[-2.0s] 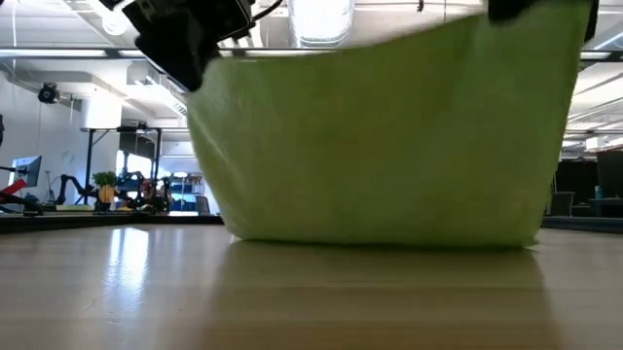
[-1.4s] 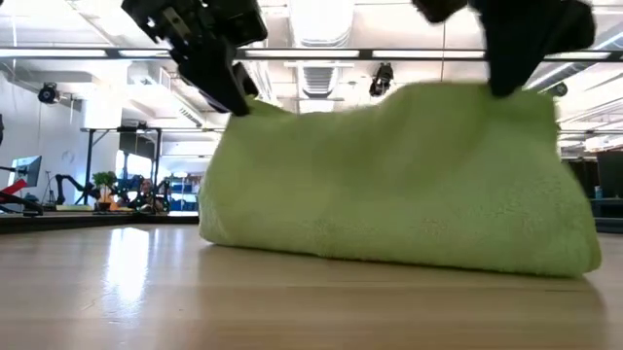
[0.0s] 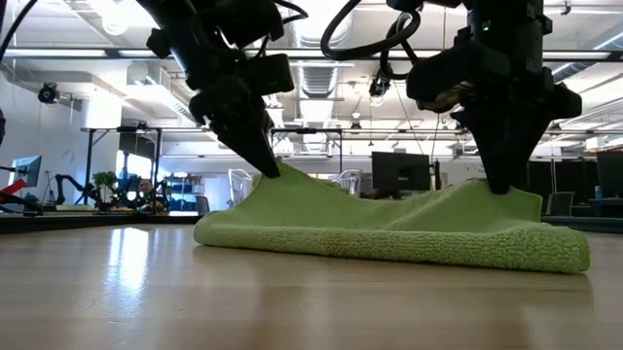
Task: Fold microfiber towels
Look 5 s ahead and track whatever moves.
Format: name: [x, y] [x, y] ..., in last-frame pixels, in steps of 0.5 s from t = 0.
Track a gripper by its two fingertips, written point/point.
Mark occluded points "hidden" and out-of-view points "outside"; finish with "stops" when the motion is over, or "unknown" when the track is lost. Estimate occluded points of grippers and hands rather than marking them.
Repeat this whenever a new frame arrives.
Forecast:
green microfiber towel: [385, 227] [383, 233] [382, 239] [380, 239] [334, 238] [330, 238] [321, 237] [294, 238] [268, 239] [191, 238] [191, 238]
robot's left gripper: [275, 175]/[275, 175] [276, 175]/[273, 175] [259, 187]/[251, 183] [237, 239]/[228, 237] [225, 226]/[221, 232] [248, 191]/[248, 191] [289, 188]/[289, 184] [276, 235]/[276, 234] [194, 256]/[178, 260] [191, 202]/[174, 206] [172, 144]/[157, 144]
robot's right gripper: [501, 193]/[501, 193] [498, 194]/[505, 193] [509, 170]/[517, 170] [500, 171]/[508, 171] [494, 170]/[503, 171] [490, 170]/[498, 171] [480, 170]/[488, 171] [473, 170]/[481, 171] [467, 169]/[476, 171] [466, 170]/[474, 172] [453, 170]/[460, 172]

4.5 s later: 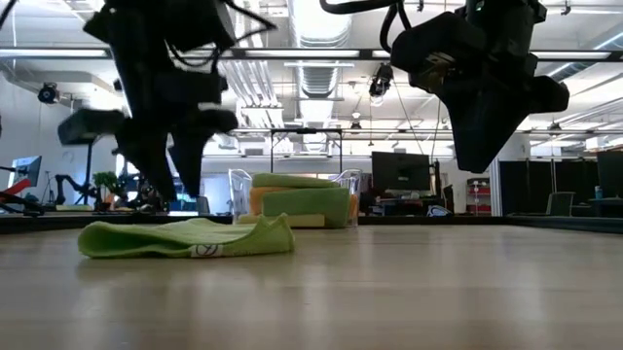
robot's left gripper: [191, 202]/[174, 206] [172, 144]/[157, 144] [110, 143]/[90, 141] [102, 175]/[76, 177] [77, 215]/[43, 218] [107, 219]/[79, 224] [110, 236]/[83, 243] [97, 240]/[66, 246] [94, 232]/[61, 237] [105, 231]/[76, 238] [117, 254]/[93, 264]
robot's right gripper: [466, 170]/[474, 172] [453, 170]/[460, 172] [382, 145]/[383, 153] [315, 111]/[309, 117] [266, 116]/[262, 120] [245, 188]/[240, 187] [246, 231]/[241, 226] [255, 236]/[252, 233] [254, 233]/[253, 232] [262, 242]/[259, 240] [258, 254]/[258, 251]

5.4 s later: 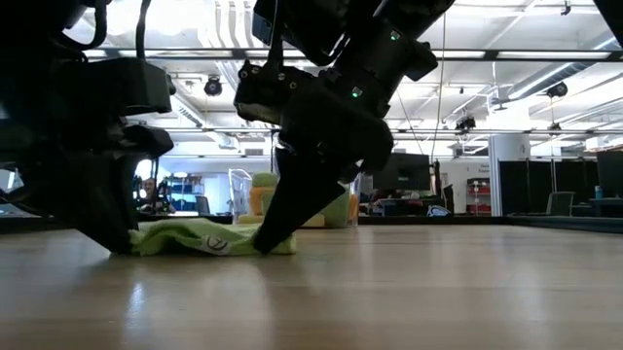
green microfiber towel: [202, 237] [216, 204] [210, 167] [211, 192] [212, 217] [224, 222] [239, 223] [248, 225] stops
robot's left gripper: [127, 254]/[125, 255] [128, 176]/[128, 176] [107, 77]/[106, 77] [144, 135]/[144, 135] [159, 183]/[159, 183] [168, 188]/[168, 188] [174, 184]/[173, 187] [166, 189]/[164, 193] [166, 189]/[164, 193] [193, 183]/[188, 186] [206, 160]/[200, 162]
robot's right gripper: [264, 253]/[264, 253] [284, 167]/[284, 167] [299, 105]/[300, 105] [271, 134]/[271, 134] [275, 186]/[275, 186] [280, 188]/[280, 188] [288, 191]/[288, 191] [289, 199]/[291, 198] [313, 195]/[321, 193] [395, 212]/[396, 207] [435, 187]/[432, 184]

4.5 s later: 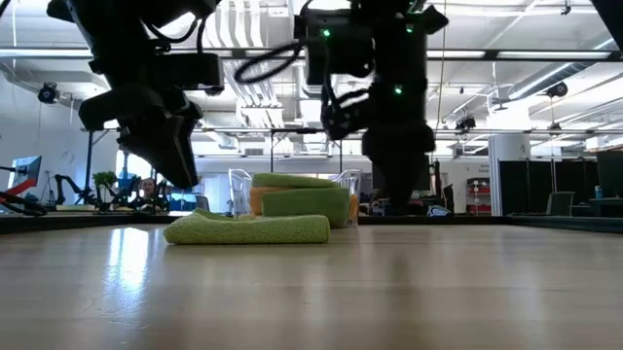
green microfiber towel: [247, 228] [247, 228] [247, 228] [247, 229] [247, 230] [248, 230] [252, 230] [260, 230] [272, 225] [283, 201] [283, 157]
robot's left gripper: [193, 183]/[188, 186] [206, 160]/[200, 162] [215, 162]/[209, 165] [210, 174]/[204, 177] [213, 212]/[205, 218] [206, 220]/[198, 225] [204, 240]/[195, 246] [202, 275]/[194, 283] [214, 270]/[214, 271] [235, 193]/[235, 193] [254, 95]/[253, 95]
robot's right gripper: [395, 212]/[396, 207] [435, 187]/[432, 184] [373, 140]/[370, 144] [308, 179]/[304, 175] [301, 239]/[297, 228] [302, 243]/[301, 232] [299, 240]/[300, 232] [299, 241]/[300, 234] [304, 240]/[305, 239] [310, 180]/[310, 180] [298, 106]/[298, 107]

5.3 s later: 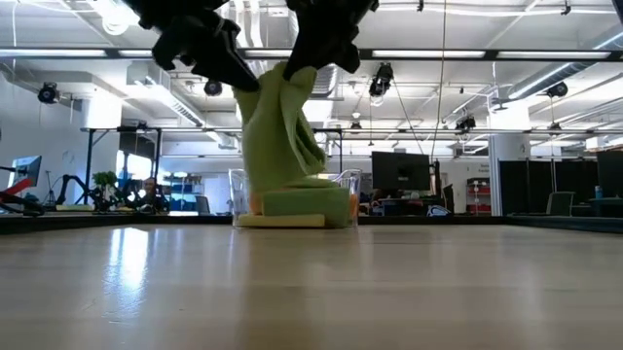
green microfiber towel: [278, 128] [286, 114] [290, 122] [297, 140] [299, 151] [298, 156] [302, 163] [303, 167] [303, 169] stops
robot's left gripper: [258, 89]/[258, 89] [269, 85]/[269, 85] [276, 88]/[276, 88] [292, 110]/[292, 110] [294, 118]/[294, 118] [287, 120]/[288, 120] [281, 141]/[282, 142] [283, 155]/[283, 155] [278, 157]/[278, 157] [271, 167]/[271, 167] [271, 168]/[271, 168]
robot's right gripper: [289, 81]/[289, 81] [292, 73]/[292, 73] [307, 92]/[307, 92] [314, 116]/[314, 116] [311, 124]/[311, 124] [308, 125]/[308, 125] [321, 156]/[321, 156] [326, 162]/[326, 162] [325, 167]/[325, 167] [328, 176]/[328, 176] [330, 177]/[330, 177]

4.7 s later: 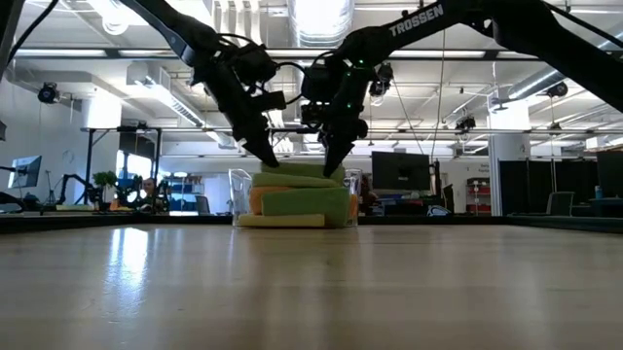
robot's left gripper: [273, 166]/[273, 167] [269, 169]/[269, 170] [270, 160]/[270, 162] [264, 120]/[266, 120] [236, 114]/[237, 111] [199, 117]/[199, 115] [172, 111]/[172, 111] [160, 107]/[160, 107] [154, 104]/[154, 104] [166, 109]/[166, 109] [167, 113]/[167, 113]
robot's right gripper: [329, 177]/[329, 177] [331, 177]/[331, 177] [331, 174]/[330, 174] [335, 153]/[336, 156] [330, 133]/[330, 141] [303, 108]/[305, 116] [277, 84]/[280, 94] [275, 62]/[277, 69] [293, 12]/[294, 18] outside outside

